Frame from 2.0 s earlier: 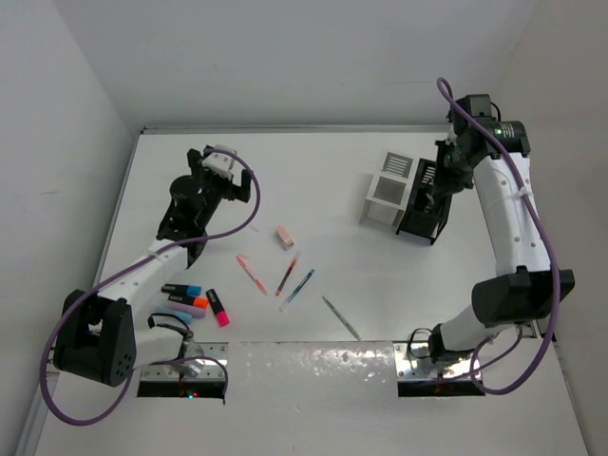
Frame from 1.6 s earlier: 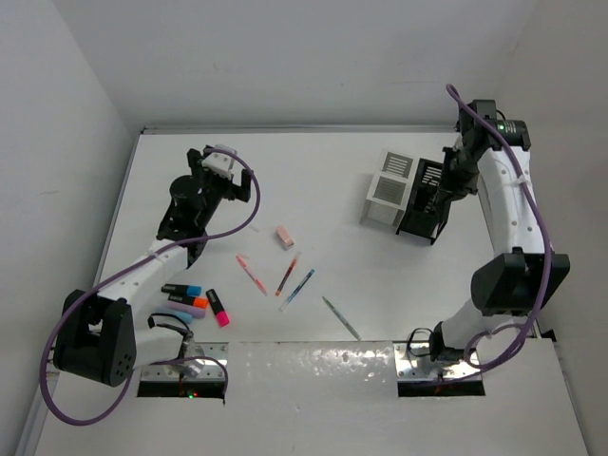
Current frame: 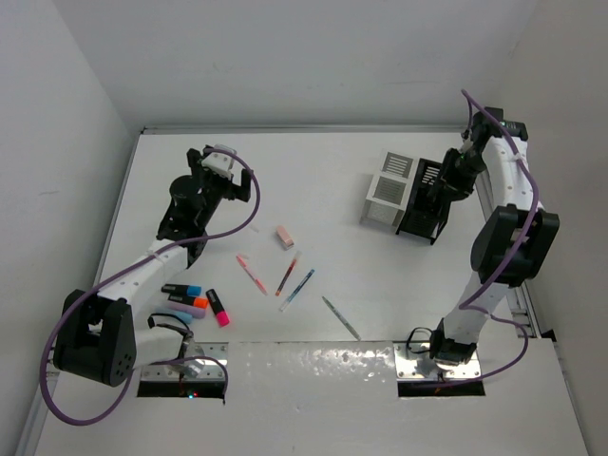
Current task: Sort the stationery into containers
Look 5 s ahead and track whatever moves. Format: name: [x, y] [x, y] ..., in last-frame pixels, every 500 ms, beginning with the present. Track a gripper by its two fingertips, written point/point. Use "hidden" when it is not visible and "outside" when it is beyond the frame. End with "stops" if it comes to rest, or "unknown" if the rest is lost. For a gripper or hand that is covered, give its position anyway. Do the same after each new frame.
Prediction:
black scissors: [429, 198] [429, 198] [429, 197] [428, 194] [427, 186] stops
black slotted container: [426, 201] [426, 201] [425, 201] [424, 197] [422, 190] stops
white slotted container: [389, 190] [389, 190] [389, 190] [388, 186] [386, 178] stops
robot's left gripper: [217, 156]/[252, 170] [217, 156]/[252, 170] [217, 156]/[252, 170] [216, 157]/[251, 171] [216, 157]/[251, 171] [216, 158]/[251, 172] [213, 170]/[247, 180] [175, 193]/[212, 192] [183, 204]/[214, 204] [209, 208]/[231, 224] [191, 201]/[212, 202]
robot's right gripper: [430, 196]/[441, 202] [445, 211]/[458, 217] [442, 208]/[450, 212] [443, 208]/[447, 210] [435, 197]/[439, 199] [434, 189]/[446, 195] [399, 183]/[405, 182] [332, 257]/[344, 246] [327, 275]/[336, 267] [339, 296]/[351, 285] [307, 271]/[312, 267]

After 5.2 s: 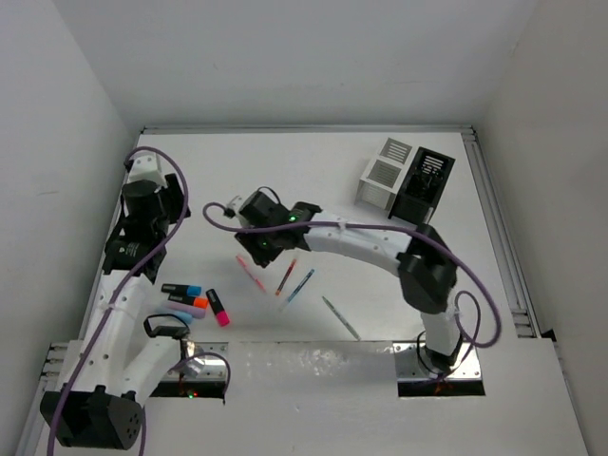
pink pen: [252, 275] [252, 275] [251, 276] [251, 278] [300, 269] [349, 261] [375, 257] [379, 257] [381, 255] [359, 244] [320, 226]
clear pen cap: [244, 256] hidden hidden hidden hidden hidden hidden hidden hidden hidden [301, 150]
robot's left gripper: [157, 201]/[180, 196] [144, 209]/[166, 200] [142, 209]/[164, 199] [156, 207]/[182, 202] [208, 197]/[224, 214] [240, 247]/[238, 261] [246, 250]/[242, 263] [249, 253]/[248, 261] [247, 256]/[247, 258] [276, 153]/[277, 154] [301, 143]/[302, 143]
robot's right gripper: [258, 261]/[265, 253] [255, 280]/[263, 270] [255, 278]/[255, 277] [254, 278]/[255, 277] [305, 251]/[306, 250] [368, 260]/[369, 259] [377, 261]/[378, 261] [381, 261]/[382, 261] [385, 258]/[386, 258] [366, 246]/[367, 246] [321, 229]/[322, 229]

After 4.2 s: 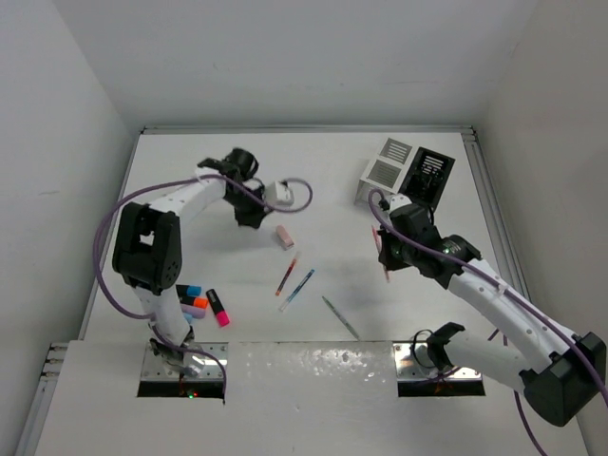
pink pen: [381, 254] [342, 236] [315, 217] [312, 204] [315, 199] [315, 194] [317, 192] [317, 190] [308, 174] [305, 159] [305, 156]
clear pen cap: hidden hidden [301, 153] [302, 156] [301, 149] [295, 140] [289, 135] [291, 131] [297, 122] [294, 114] [296, 118]
robot's left gripper: [258, 226]/[258, 228] [287, 145]/[288, 145] [301, 148]/[302, 147] [303, 152]/[304, 151] [302, 143]/[304, 143] [296, 132]/[297, 133] [288, 128]/[290, 128] [288, 116]/[289, 117] [303, 126]/[304, 126] [292, 101]/[293, 102] [299, 109]/[300, 110]
robot's right gripper: [382, 258]/[383, 257] [345, 233]/[346, 232] [316, 224]/[317, 223] [314, 210]/[315, 210] [317, 204]/[318, 203] [318, 199]/[319, 199] [321, 199]/[322, 198] [321, 198]/[321, 197] [311, 184]/[312, 183] [308, 164]/[309, 164] [306, 162]/[307, 161]

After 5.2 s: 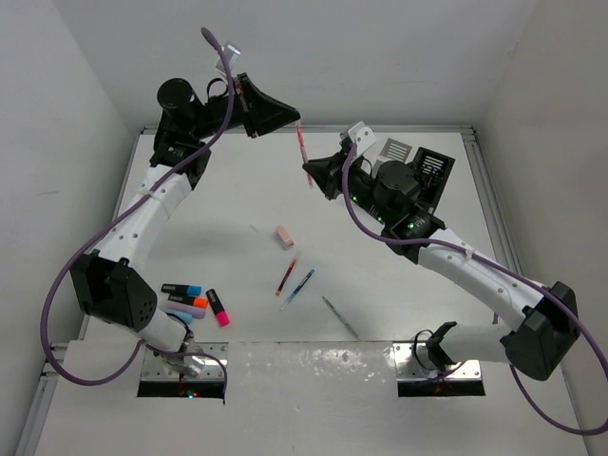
clear pen cap: [298, 122] [297, 124] [295, 125] [293, 123] [293, 125] [292, 129] [292, 128] [292, 128] [293, 129] [296, 132] [295, 133]
robot's left gripper: [299, 112]/[300, 113] [297, 114]/[298, 115] [295, 115]/[296, 116] [293, 111]/[293, 112] [293, 115]/[294, 116] [293, 121]/[294, 122] [293, 121]/[294, 122] [293, 117]/[294, 118] [294, 120]/[295, 121] [297, 124]/[298, 125] [297, 127]/[298, 128]

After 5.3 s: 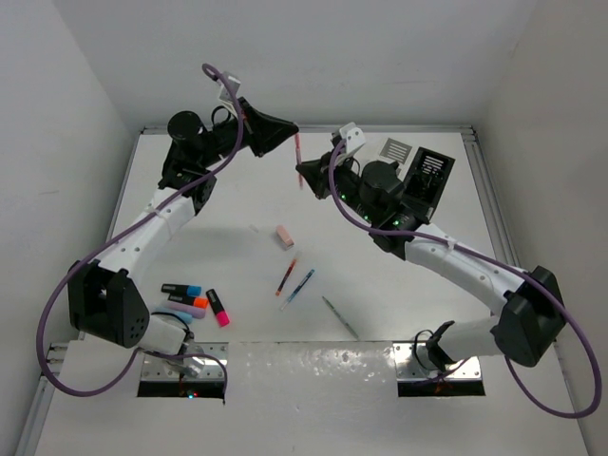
pink pen: [298, 160] [297, 159] [296, 159] [296, 160] [297, 160] [303, 143] [310, 126] [310, 125] [309, 125] [308, 128] [308, 130]
clear pen cap: [296, 135] [296, 136] [296, 137] [296, 141] [296, 142] [309, 122] [320, 103] [321, 103] [318, 104] [317, 107] [316, 109]
robot's left gripper: [298, 128]/[299, 129] [299, 130]/[300, 132] [298, 130]/[299, 132] [297, 136]/[298, 138] [298, 138]/[299, 140] [301, 141]/[304, 147] [301, 159]/[306, 167] [301, 144]/[307, 158] [311, 147]/[316, 159] [313, 150]/[315, 155] [314, 152]/[315, 155]
robot's right gripper: [300, 162]/[301, 162] [299, 162]/[299, 162] [298, 161]/[299, 161] [298, 163]/[299, 163] [297, 164]/[298, 163] [297, 157]/[298, 157] [308, 130]/[309, 130] [309, 130]/[310, 129] [304, 133]/[305, 132] [304, 135]/[304, 135] [303, 139]/[304, 139]

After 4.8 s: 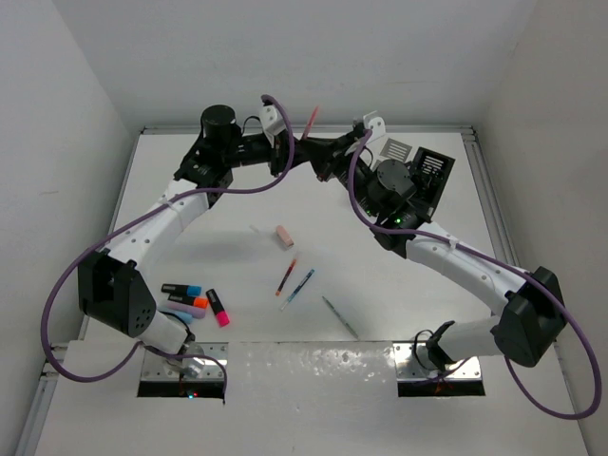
pink pen: [308, 130] [307, 132] [305, 138] [307, 145] [309, 149] [309, 151] [304, 143] [295, 129] stops
clear pen cap: [316, 109] [315, 112] [313, 117] hidden hidden hidden hidden [296, 107] stops
robot's left gripper: [314, 151]/[315, 154] [312, 155]/[313, 158] [310, 165]/[311, 168] [314, 169]/[315, 172] [315, 169]/[316, 171] [316, 175]/[316, 178] [313, 175]/[313, 178] [309, 158]/[310, 160] [309, 156]/[310, 158] [312, 158]/[313, 160] [305, 147]/[317, 174]
robot's right gripper: [303, 138]/[304, 138] [297, 148]/[312, 140] [312, 121]/[325, 115] [307, 113]/[313, 110] [307, 116]/[309, 115] [309, 124]/[311, 123] [304, 124]/[306, 123] [294, 149]/[299, 146] [291, 143]/[302, 136] [283, 127]/[294, 121] [297, 118]/[300, 117]

